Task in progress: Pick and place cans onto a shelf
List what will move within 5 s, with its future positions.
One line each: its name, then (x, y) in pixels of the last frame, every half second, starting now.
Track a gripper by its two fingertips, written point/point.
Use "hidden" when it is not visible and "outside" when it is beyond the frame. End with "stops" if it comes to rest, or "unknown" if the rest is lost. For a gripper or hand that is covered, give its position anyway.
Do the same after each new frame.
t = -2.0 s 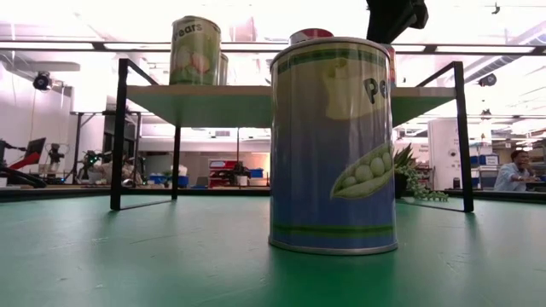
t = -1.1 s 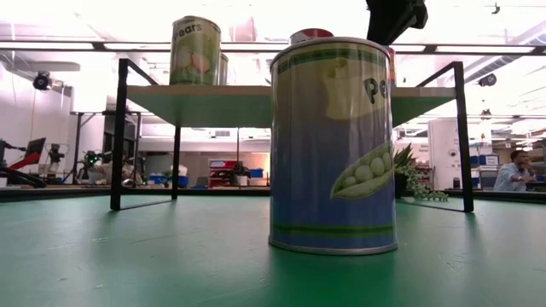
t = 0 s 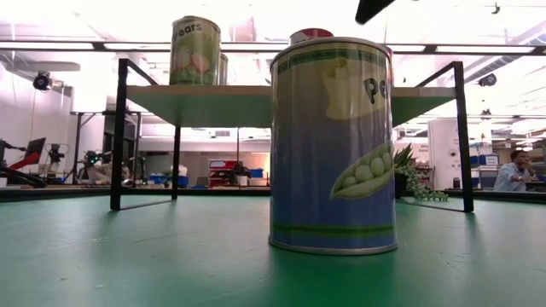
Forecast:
robot's left gripper: outside outside outside (217, 21)/(217, 21) (219, 51)/(219, 51) (221, 66)/(221, 66) (214, 68)/(214, 68) (213, 66)/(213, 66) (221, 38)/(221, 38) (207, 20)/(207, 20) (206, 24)/(206, 24)
robot's right gripper: (356, 26)/(356, 26) outside outside outside outside outside outside outside outside outside outside

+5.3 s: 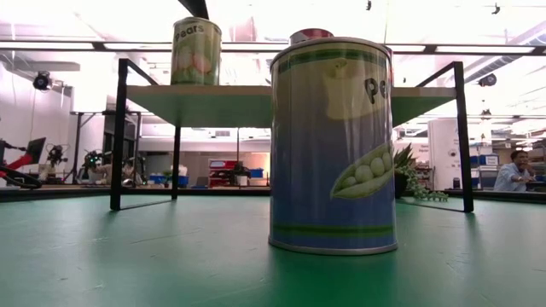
green pears can: (197, 53) (193, 52) (184, 52) (180, 51) stops
robot's left gripper: (208, 25)/(208, 25) (201, 41)/(201, 41) (189, 38)/(189, 38) (187, 36)/(187, 36) (197, 23)/(197, 23) (209, 35)/(209, 35) (204, 58)/(204, 58) (204, 59)/(204, 59) (202, 67)/(202, 67) (200, 63)/(200, 63) (200, 62)/(200, 62)

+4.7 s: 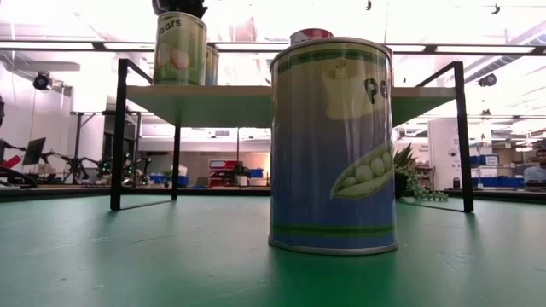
blue peas can: (333, 146) (333, 146) (333, 146) (333, 146) (333, 146) (333, 146) (333, 146) (333, 146) (278, 140) (264, 138) (252, 137)
robot's left gripper: (200, 62)/(200, 62) (199, 60)/(199, 60) (202, 14)/(202, 14) outside outside outside outside outside outside outside (160, 83)/(160, 83)
robot's right gripper: outside outside outside outside outside (447, 164)/(444, 164) (386, 134)/(376, 130) (377, 170)/(357, 170) (306, 88)/(294, 123) (288, 123)/(278, 146) (251, 105)/(255, 129)

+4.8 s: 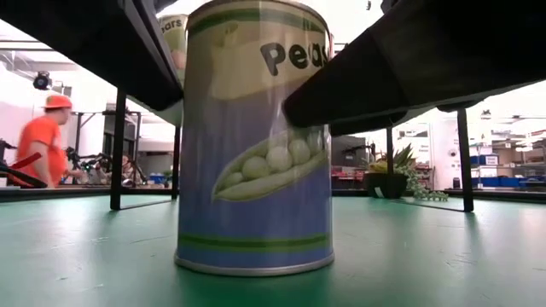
blue peas can: (256, 137) (246, 136) (240, 135) (244, 130) hidden hidden hidden (241, 2) (248, 23) (251, 46) (250, 63)
robot's left gripper: (151, 85)/(151, 85) (150, 87)/(150, 87) (174, 89)/(174, 89) (185, 85)/(185, 85) outside outside outside outside outside stops
robot's right gripper: (254, 107)/(257, 133) (250, 101)/(253, 124) (237, 98)/(248, 130) (215, 96)/(231, 121) outside/(257, 12) outside outside outside (236, 16)/(262, 29) (239, 44)/(267, 54) (234, 61)/(265, 69)

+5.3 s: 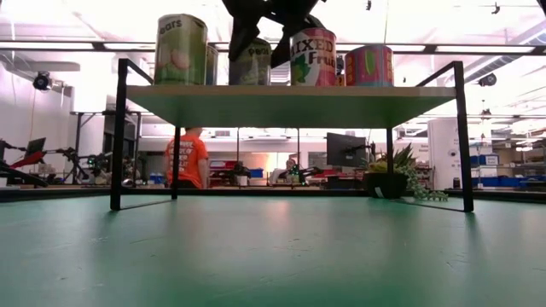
robot's right gripper: (233, 60)/(266, 69) (242, 19)/(271, 33) (249, 8)/(252, 12) (250, 42)/(250, 42) (254, 61)/(254, 61) (252, 37)/(252, 37) (278, 60)/(278, 60) (275, 53)/(275, 53) (254, 36)/(254, 36) (249, 13)/(249, 13) outside

